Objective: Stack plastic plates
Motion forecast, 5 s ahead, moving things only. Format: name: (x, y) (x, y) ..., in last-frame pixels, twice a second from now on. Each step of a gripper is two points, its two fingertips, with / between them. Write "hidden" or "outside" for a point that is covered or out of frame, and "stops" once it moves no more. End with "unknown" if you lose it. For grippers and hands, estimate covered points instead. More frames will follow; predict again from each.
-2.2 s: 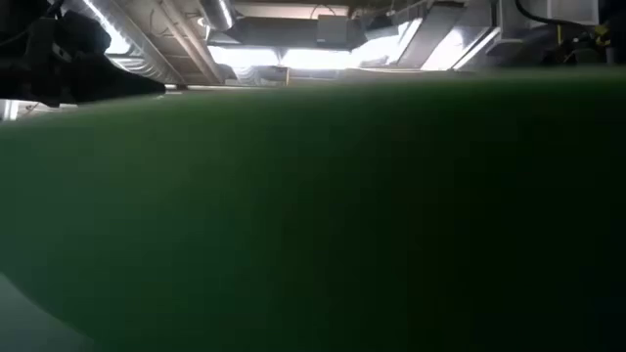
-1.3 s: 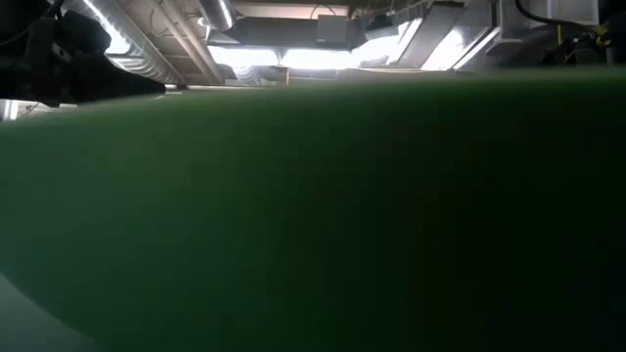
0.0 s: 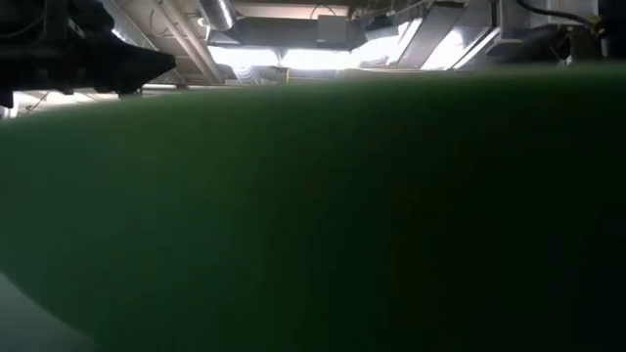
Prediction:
green plate: (362, 215) (362, 215) (362, 215) (362, 215) (371, 203) (358, 167) (318, 116) (303, 155) (289, 193) (283, 208) (283, 208)
robot's left gripper: (176, 62)/(175, 61) (199, 54)/(199, 54) (195, 32)/(195, 32) (196, 20)/(196, 20) (196, 20)/(196, 20) (196, 20)/(196, 20) (196, 18)/(196, 18) (197, 15)/(197, 15) (197, 16)/(197, 16) (196, 18)/(196, 18) (197, 33)/(197, 33)
robot's right gripper: (474, 94)/(474, 94) (446, 81)/(446, 81) (418, 100)/(415, 110) (450, 195)/(446, 213) (441, 219)/(441, 223) (419, 165)/(419, 165) (351, 134)/(351, 134) (334, 166)/(335, 167) (334, 184)/(337, 186) (336, 137)/(343, 144) (369, 75)/(365, 84)

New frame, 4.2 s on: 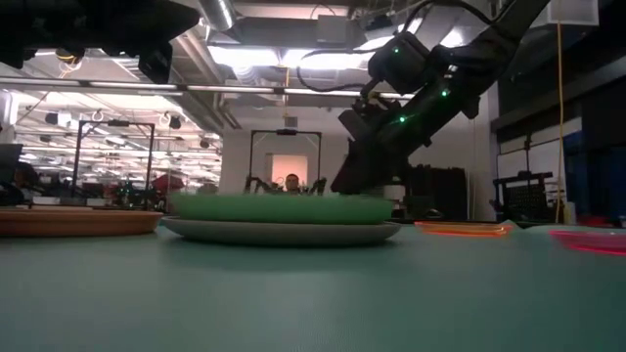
dark teal plate: hidden hidden hidden hidden hidden hidden (5, 198) (8, 210) (6, 213) (6, 214) (6, 196)
robot's left gripper: (197, 16)/(197, 16) (198, 30)/(198, 30) (167, 34)/(167, 34) (66, 101)/(51, 86) outside outside outside outside outside outside outside
robot's right gripper: (332, 180)/(339, 185) (340, 112)/(344, 119) (403, 48)/(391, 61) (431, 25)/(412, 43) (427, 29)/(409, 46) stops

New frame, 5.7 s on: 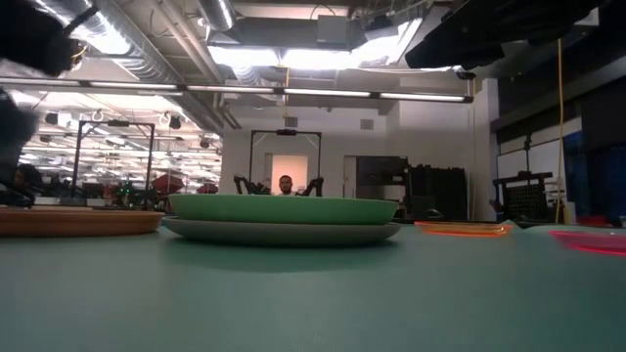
dark teal plate: (8, 137) (135, 96) (227, 137) (266, 165) (278, 187) hidden hidden hidden hidden hidden hidden
brown plate: (70, 222) (70, 222) (70, 222) (70, 222) (70, 222) (70, 222) (70, 222) (70, 222) (76, 217) (117, 179) (158, 141)
robot's left gripper: outside (116, 117)/(116, 116) (213, 118)/(213, 117) (228, 165)/(229, 165) (233, 178)/(234, 177) (226, 167)/(232, 165) (156, 152)/(150, 147) (95, 194)/(85, 194) (76, 225)/(66, 228) (56, 229)/(55, 230) (120, 141)/(119, 141)
robot's right gripper: (424, 29)/(408, 46) (427, 86)/(411, 97) (424, 81)/(409, 93) (423, 81)/(408, 92) (423, 81)/(408, 93) (423, 82)/(409, 94) (424, 81)/(409, 93) (423, 83)/(408, 95) (415, 114)/(401, 120) stops

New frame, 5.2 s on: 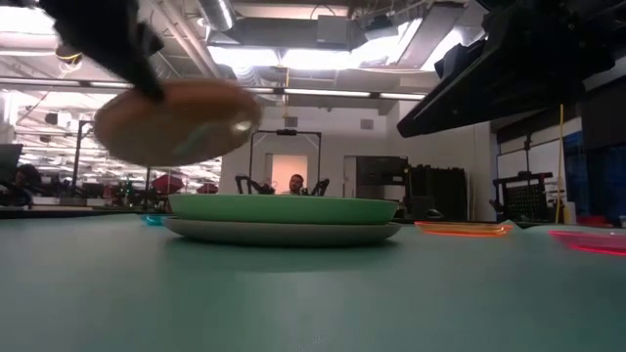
brown plate: (177, 123) (255, 132) (276, 174) (275, 182) hidden hidden hidden hidden hidden hidden hidden
translucent pink plate: (606, 242) (606, 242) (606, 242) (606, 242) (606, 242) (606, 242) (606, 242) (598, 240) (537, 206) (401, 131) (296, 148)
robot's left gripper: (163, 100)/(163, 100) (249, 115)/(248, 114) (267, 179)/(266, 180) (266, 182)/(263, 184) (274, 107)/(269, 102) (247, 42)/(236, 27) (245, 44)/(233, 29) (245, 43)/(233, 29) outside outside outside
robot's right gripper: (411, 110)/(398, 116) (410, 108)/(397, 114) (410, 108)/(398, 114) (402, 105)/(394, 116) (459, 110)/(450, 121) (616, 200)/(607, 199) outside outside (577, 191)/(576, 191) (440, 96)/(440, 96) (323, 102)/(323, 102)

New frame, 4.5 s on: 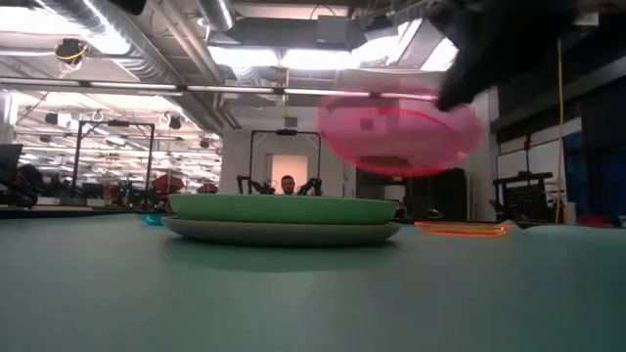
translucent pink plate: (401, 131) (296, 148) (291, 180) hidden hidden hidden hidden hidden hidden hidden hidden
translucent orange plate: (464, 229) (464, 229) (464, 229) (464, 229) (464, 229) (464, 229) (464, 229) (455, 224) (439, 215) (411, 196) (351, 141)
robot's left gripper: outside outside outside outside outside (253, 63)/(249, 52) (253, 72)/(249, 61) stops
robot's right gripper: (440, 96)/(440, 96) (323, 102)/(323, 102) (303, 159)/(303, 159) (305, 176)/(304, 173) (390, 140)/(385, 139) (446, 204)/(444, 197) (458, 228)/(458, 220) (456, 227)/(456, 224) (456, 226)/(456, 226) (421, 181)/(421, 181) (368, 120)/(368, 120)

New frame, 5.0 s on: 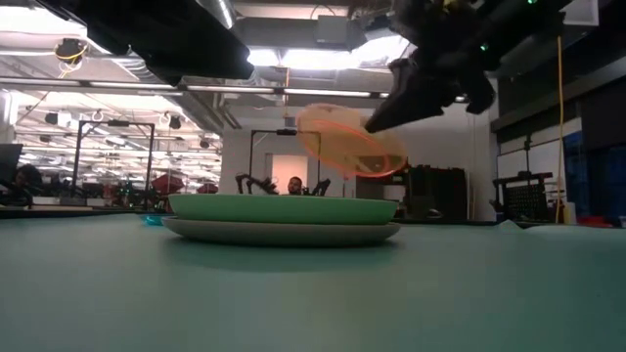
translucent orange plate: (351, 141) (297, 158) (296, 184) hidden hidden hidden hidden hidden hidden hidden hidden
translucent blue plate: (174, 219) (174, 219) (174, 219) (174, 219) (174, 219) (174, 219) (174, 219) (174, 219) (174, 219) (176, 216) (186, 206)
robot's left gripper: (251, 70)/(247, 59) (252, 68)/(248, 57) (252, 68)/(248, 57) (247, 38)/(241, 23) (233, 30)/(231, 22) (224, 109)/(227, 107) (198, 147)/(196, 150) (189, 188)/(186, 195) (185, 220)/(184, 228) (184, 224)/(184, 224) (200, 187)/(200, 187)
robot's right gripper: (368, 120)/(368, 120) (316, 134)/(316, 134) (318, 156)/(317, 155) (326, 95)/(325, 101) (351, 77)/(351, 83) (353, 102)/(355, 104) (373, 135)/(372, 136) (378, 140)/(379, 143) (370, 128)/(373, 132) stops

